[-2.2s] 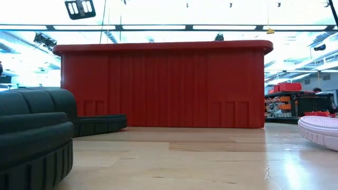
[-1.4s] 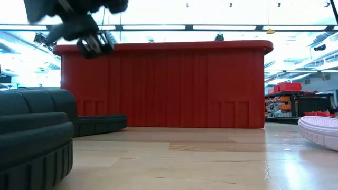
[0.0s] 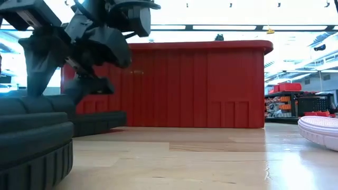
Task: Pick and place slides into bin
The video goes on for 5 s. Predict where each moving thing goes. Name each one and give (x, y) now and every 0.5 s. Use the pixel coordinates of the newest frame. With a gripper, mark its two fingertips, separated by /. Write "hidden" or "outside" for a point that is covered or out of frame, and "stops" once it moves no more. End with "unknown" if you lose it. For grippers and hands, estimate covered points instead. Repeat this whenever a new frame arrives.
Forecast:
black slide sandal: (58, 117) (48, 96) (38, 74) hidden hidden hidden hidden hidden hidden hidden hidden
left gripper: (34, 104)/(66, 109) (17, 68)/(36, 75) (0, 33)/(7, 40) outside outside outside (145, 68)/(154, 68) (152, 74)/(162, 74) (150, 74)/(171, 73) outside outside

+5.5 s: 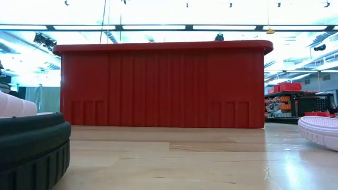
left gripper: outside outside outside (153, 74)/(167, 73) (150, 96)/(164, 96) (152, 101)/(163, 101) (152, 99)/(158, 99) outside outside outside outside

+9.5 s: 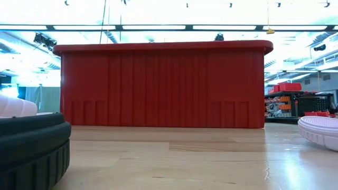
black slide sandal: (30, 151) (30, 151) (30, 151) (28, 150) (25, 148) (27, 101) hidden hidden hidden hidden hidden

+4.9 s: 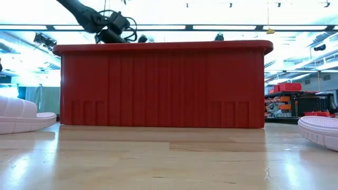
left gripper: (144, 74)/(150, 71) (139, 92)/(146, 90) (135, 102)/(141, 100) (134, 102)/(141, 100) (133, 99)/(142, 97) (133, 97)/(143, 95) (130, 99)/(140, 97) (128, 100)/(138, 98) (126, 101)/(136, 99) (130, 99)/(140, 97) (135, 96)/(145, 94)

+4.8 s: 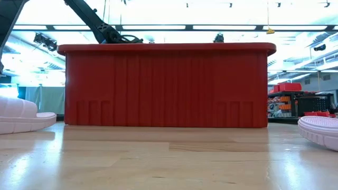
pink slide sandal: (323, 132) (323, 132) (323, 132) (323, 132) (323, 132) (323, 132) (323, 132) (323, 132) (321, 127) (318, 118) (315, 108)
left gripper: (135, 96)/(146, 94) (134, 96)/(145, 94) (133, 96)/(145, 94) (130, 97)/(147, 94) (130, 88)/(150, 84) (146, 41)/(168, 24) outside outside outside outside outside

